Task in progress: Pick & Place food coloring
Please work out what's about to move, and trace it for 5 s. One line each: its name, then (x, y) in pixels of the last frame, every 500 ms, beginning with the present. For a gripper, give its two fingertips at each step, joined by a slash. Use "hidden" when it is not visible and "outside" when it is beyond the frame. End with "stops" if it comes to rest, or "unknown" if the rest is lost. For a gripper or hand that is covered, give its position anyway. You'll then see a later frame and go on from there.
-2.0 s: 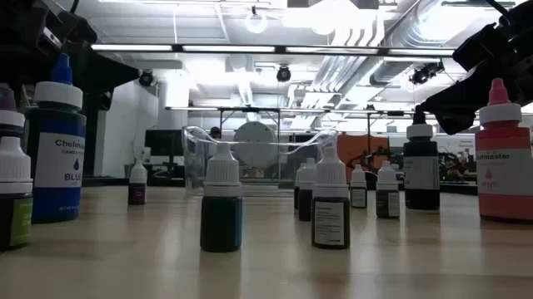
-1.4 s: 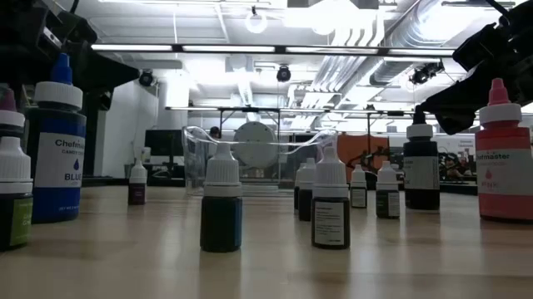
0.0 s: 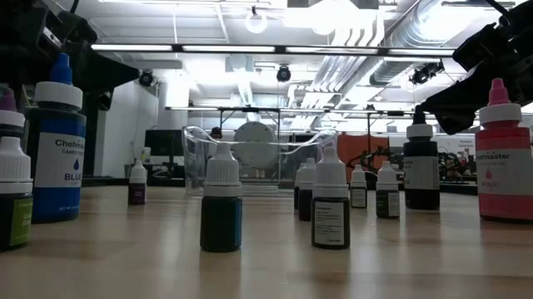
robot's right gripper: (427, 106)/(423, 110) (427, 107)/(423, 110) (427, 106)/(423, 110) (427, 106)/(423, 110) (417, 87)/(414, 91) (413, 8)/(411, 13) outside outside (375, 27)/(372, 30) (369, 63)/(367, 65) (351, 111)/(351, 114)

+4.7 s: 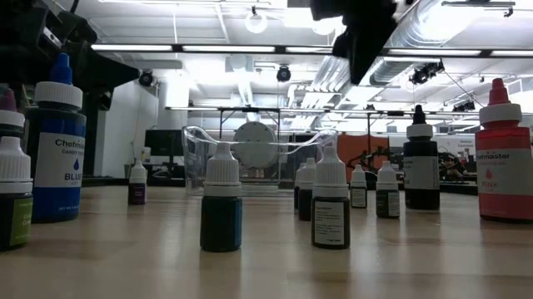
small dark food coloring bottle: (358, 188) (358, 188) (358, 188) (358, 188) (358, 188) (358, 188) (358, 188) (360, 187) (360, 158) (340, 104) (306, 78)
robot's right gripper: (355, 84)/(353, 86) (351, 122)/(352, 126) (353, 141)/(364, 147) (355, 165)/(369, 169) (352, 174)/(367, 178) (352, 183)/(364, 186) (356, 184)/(364, 186) (359, 184)/(362, 185) (358, 155)/(362, 157) (336, 78)/(339, 81) (301, 72)/(304, 74)

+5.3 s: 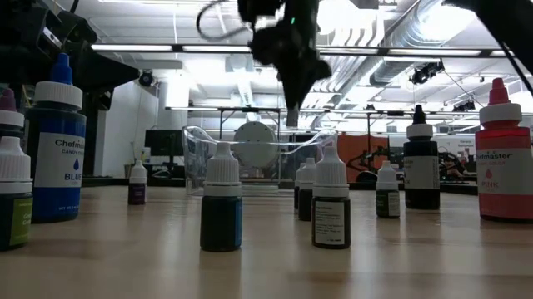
small dark food coloring bottle: (293, 111) (303, 151) (306, 155) (304, 165) hidden hidden hidden hidden hidden hidden hidden
robot's right gripper: (293, 111)/(296, 112) (306, 147)/(308, 147) (307, 151)/(308, 150) (303, 158)/(307, 158) (303, 175)/(307, 175) (308, 175)/(313, 174) (307, 175)/(313, 174) (306, 159)/(314, 159) (319, 97)/(326, 101) (371, 64)/(373, 71) (401, 56)/(398, 67)

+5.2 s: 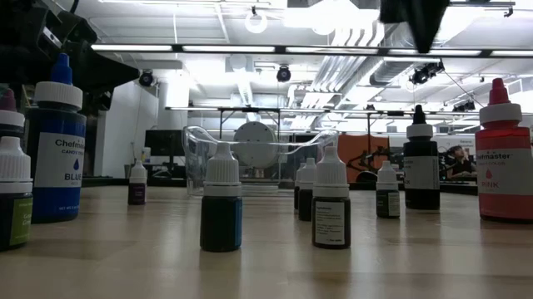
robot's right gripper: (436, 36)/(428, 51) outside/(530, 60) outside outside outside outside outside outside outside (475, 26)/(480, 33) outside

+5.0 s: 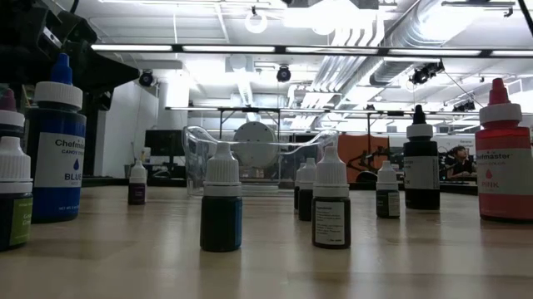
small pink food coloring bottle: hidden hidden (283, 120) (291, 161) (299, 163) (298, 159) (297, 156) (295, 155) (288, 163) (283, 176) (290, 178)
robot's right gripper: outside (277, 38)/(280, 42) (280, 127)/(283, 128) (291, 158)/(295, 158) (301, 158)/(305, 158) (299, 156)/(303, 155) (298, 149)/(302, 149) (295, 150)/(299, 149) (293, 157)/(298, 156) (282, 170)/(287, 171) (292, 178)/(297, 178)

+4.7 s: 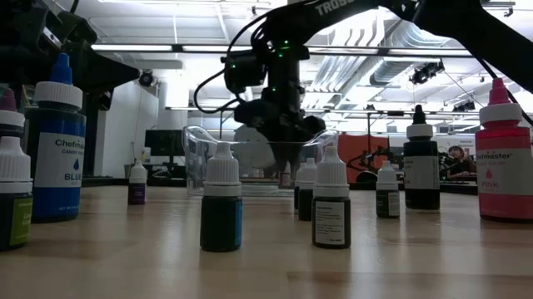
robot's right gripper: (286, 170)/(290, 171) (290, 180)/(295, 180) (290, 180)/(295, 179) (289, 172)/(294, 173) (290, 172)/(301, 171) (292, 162)/(304, 161) (286, 108)/(297, 112) (298, 48)/(306, 58) (371, 0)/(366, 16) (461, 19)/(428, 50) (410, 85)/(381, 99)

